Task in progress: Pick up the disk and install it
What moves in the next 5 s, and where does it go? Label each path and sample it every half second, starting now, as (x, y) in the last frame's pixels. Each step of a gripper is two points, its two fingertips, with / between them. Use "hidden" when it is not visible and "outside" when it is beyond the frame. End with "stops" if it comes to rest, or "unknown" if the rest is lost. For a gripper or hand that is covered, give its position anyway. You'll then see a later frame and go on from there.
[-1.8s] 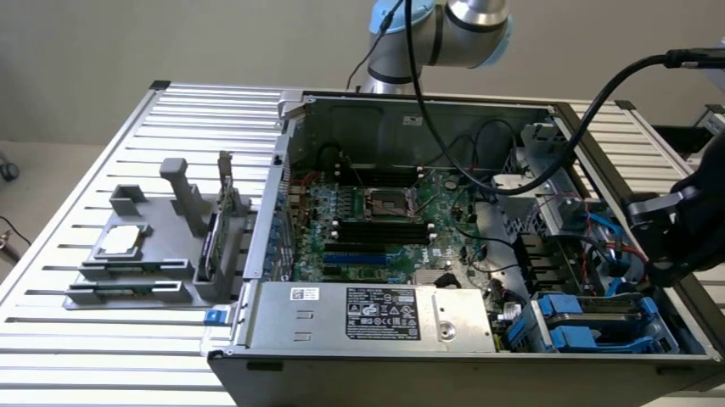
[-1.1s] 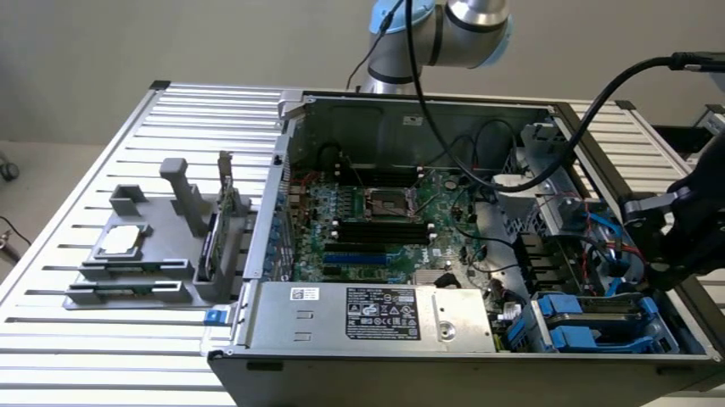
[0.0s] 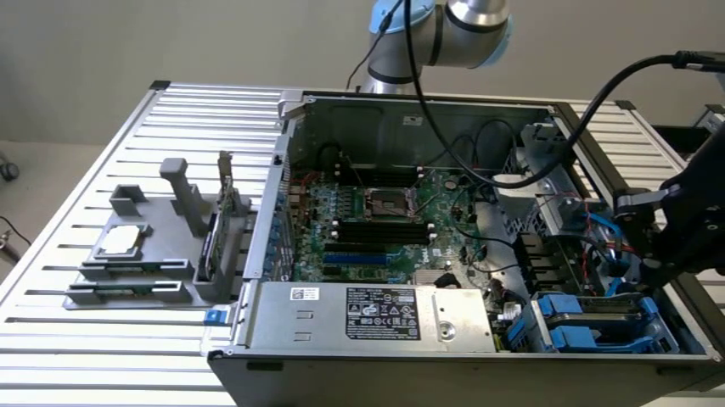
gripper: (646, 285)/(646, 284) (638, 281)/(638, 281) (634, 273)/(633, 273) (634, 265)/(634, 265) (630, 264)/(630, 264) (630, 265)/(621, 263) (636, 266)/(611, 260) (637, 268)/(612, 261) (639, 271)/(614, 263) (640, 273)/(615, 265) (641, 276)/(616, 267)

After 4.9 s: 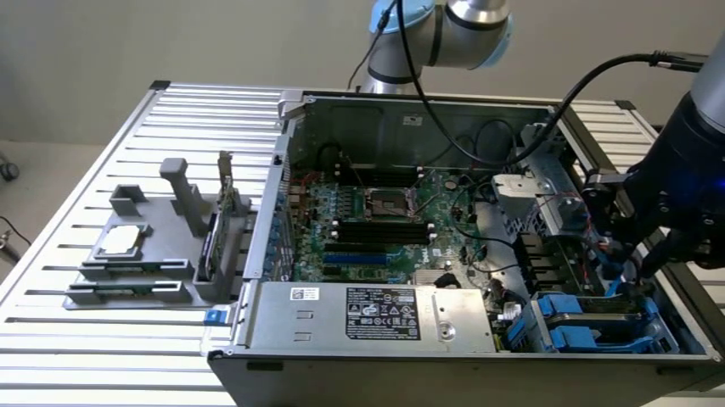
gripper: (641, 276)/(616, 267) (644, 277)/(618, 268) (644, 279)/(618, 270) (645, 282)/(620, 272) (646, 286)/(621, 274) (646, 290)/(621, 277) (644, 294)/(620, 280) (642, 298)/(618, 284) (644, 301)/(620, 287) (647, 305)/(623, 291) (647, 308)/(624, 292)

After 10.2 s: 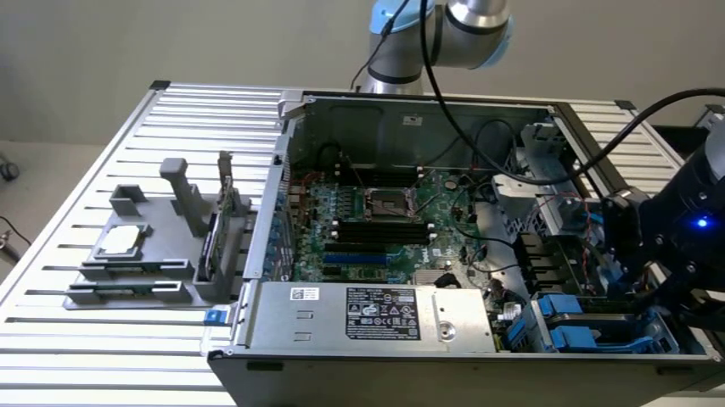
gripper: (637, 314)/(619, 295) (636, 316)/(618, 297) (633, 316)/(616, 297) (631, 312)/(615, 293) (630, 309)/(614, 290) (630, 308)/(615, 289) (626, 303)/(619, 294) (623, 302)/(618, 296) (617, 302)/(612, 295) stops

